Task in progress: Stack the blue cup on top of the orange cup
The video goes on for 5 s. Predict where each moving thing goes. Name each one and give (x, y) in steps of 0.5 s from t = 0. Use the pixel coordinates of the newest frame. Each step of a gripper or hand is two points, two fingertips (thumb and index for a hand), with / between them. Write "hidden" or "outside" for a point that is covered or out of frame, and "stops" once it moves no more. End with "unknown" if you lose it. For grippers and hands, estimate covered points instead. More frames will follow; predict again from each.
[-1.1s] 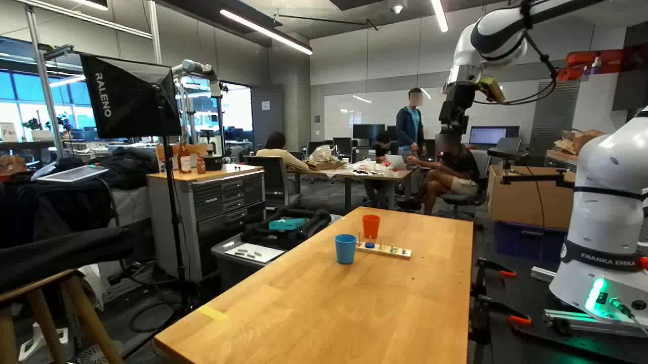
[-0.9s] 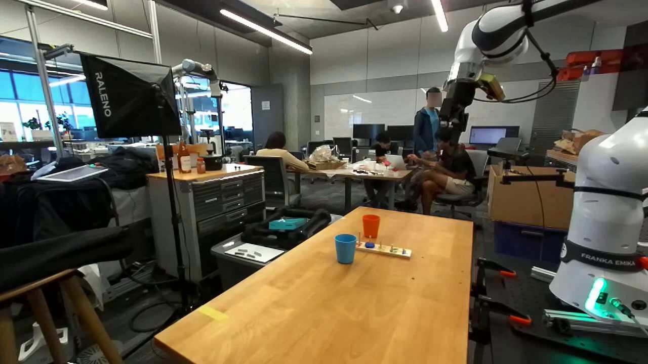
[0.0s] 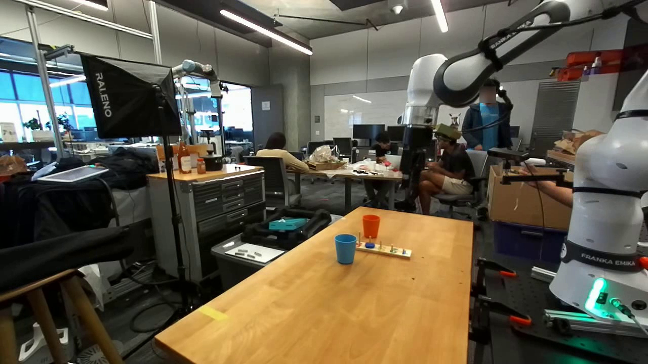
blue plastic cup: (345, 249) (345, 249) (345, 249) (345, 249) (347, 248) (347, 237) (343, 209) (353, 194) (365, 199) (370, 206) (372, 211)
human hand holding a white controller: (530, 169)/(523, 173) (502, 175)/(495, 178) (489, 178)/(481, 182) (495, 184)/(487, 189) (506, 185)/(498, 191) (517, 178)/(510, 184) (533, 171)/(526, 176) (532, 185)/(522, 190) (529, 192)/(520, 196) stops
gripper: (416, 183)/(407, 186) (380, 207)/(370, 217) (350, 226)/(337, 237) (339, 243)/(325, 256) (344, 248)/(337, 256) (344, 243)/(343, 244) (333, 209)/(332, 209) (348, 193)/(347, 194) (360, 201)/(360, 202) (365, 207)/(364, 208) (366, 212)/(365, 212)

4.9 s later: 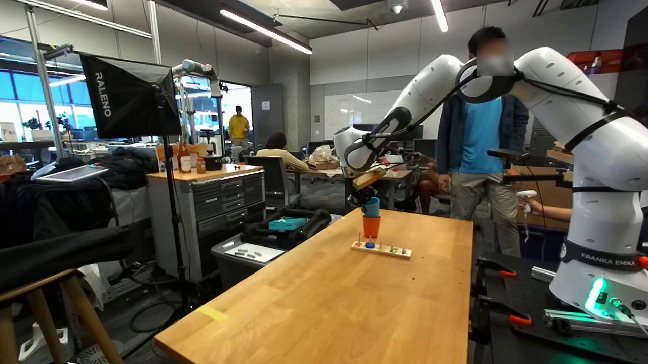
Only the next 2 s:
human hand holding a white controller: (528, 197)/(518, 201) (539, 188)/(530, 192) (550, 178)/(541, 183) (561, 160)/(551, 165) (561, 167)/(550, 170)
gripper: (366, 211)/(365, 211) (369, 215)/(366, 217) (368, 211)/(357, 219) (362, 188)/(353, 194) (369, 172)/(364, 177)

